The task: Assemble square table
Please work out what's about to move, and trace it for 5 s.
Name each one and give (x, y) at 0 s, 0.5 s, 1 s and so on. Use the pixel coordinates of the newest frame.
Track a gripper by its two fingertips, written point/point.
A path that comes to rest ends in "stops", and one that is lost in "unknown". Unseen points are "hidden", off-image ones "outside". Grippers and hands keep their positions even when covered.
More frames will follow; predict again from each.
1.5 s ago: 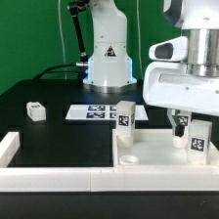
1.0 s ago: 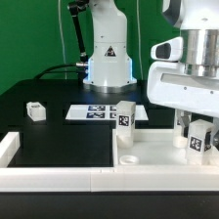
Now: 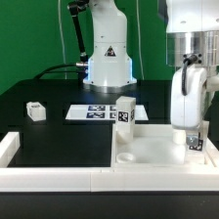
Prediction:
gripper: (197, 136)/(194, 142) (195, 134)/(191, 145) (174, 111)/(171, 121) (173, 113)/(171, 123) (111, 98)/(116, 104) (88, 91)/(104, 95) (60, 96)/(88, 98) (44, 100)/(74, 101) (42, 102)/(74, 101) (38, 106)/(66, 100) (27, 110)/(53, 106)

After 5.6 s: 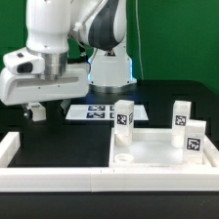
white table leg with tags: (36, 111) (36, 111) (36, 111) (36, 111) (36, 111) (36, 112) (36, 112) (39, 92) (41, 83) (56, 73) (71, 74)
gripper: (32, 118)/(58, 114) (36, 119)/(62, 114) (35, 109)/(60, 104) (21, 109)/(47, 104) (22, 109)/(47, 107) (27, 110)/(42, 108) (29, 110)/(40, 108) (33, 91)/(45, 90) (32, 75)/(45, 73) (54, 73)/(68, 72) (52, 66)/(67, 67)

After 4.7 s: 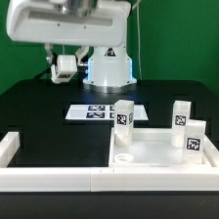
white table leg with tags: (64, 69) (76, 77) (95, 79) (105, 77) (109, 84) (127, 93) (120, 97) (126, 116) (126, 117) (108, 109) (103, 110)
gripper: (54, 63)/(70, 64) (51, 67)/(66, 69) (86, 76)/(103, 78) (95, 68)/(112, 72) (86, 78)/(103, 80) (137, 83)/(156, 82) (105, 88)/(123, 88) (120, 109)/(137, 108) (116, 108)/(133, 108) (88, 93)/(105, 94) (108, 113)/(125, 114)

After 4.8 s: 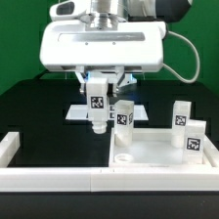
white table leg with tags: (98, 104) (111, 118) (125, 133) (131, 136) (132, 135) (132, 135) (132, 135) (131, 135) (130, 135) stops
gripper: (90, 96)/(107, 96) (118, 122)/(136, 123) (119, 128)/(136, 128) (125, 133)/(143, 134) (116, 134)/(153, 135) (116, 134)/(155, 136) (121, 129)/(159, 126) (115, 130)/(153, 127) (124, 129)/(141, 129) (126, 129)/(139, 131) (126, 131)/(132, 135)

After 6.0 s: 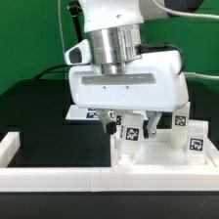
white table leg with tags: (130, 137) (130, 137) (129, 137) (128, 138) (128, 140) (128, 140) (128, 140) (125, 139) (131, 139) stops
gripper: (114, 134)/(147, 137) (110, 130)/(149, 131) (122, 130)/(138, 132) (123, 131)/(131, 135) (126, 131)/(130, 137) (123, 132)/(155, 137) (103, 134)/(143, 134) (115, 134)/(132, 135) (127, 131)/(134, 136) (127, 132)/(131, 137) (116, 131)/(147, 136)

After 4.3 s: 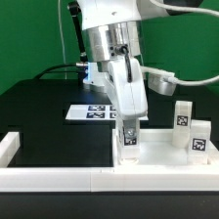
gripper: (127, 132)/(130, 136) (119, 130)/(146, 136) (112, 134)/(152, 135) (124, 135)/(141, 136) (129, 133)/(136, 138) (128, 133)/(133, 140) (115, 133)/(146, 138) (116, 135)/(156, 137) (125, 135)/(141, 138) (130, 136)/(132, 142) (128, 136)/(136, 144)

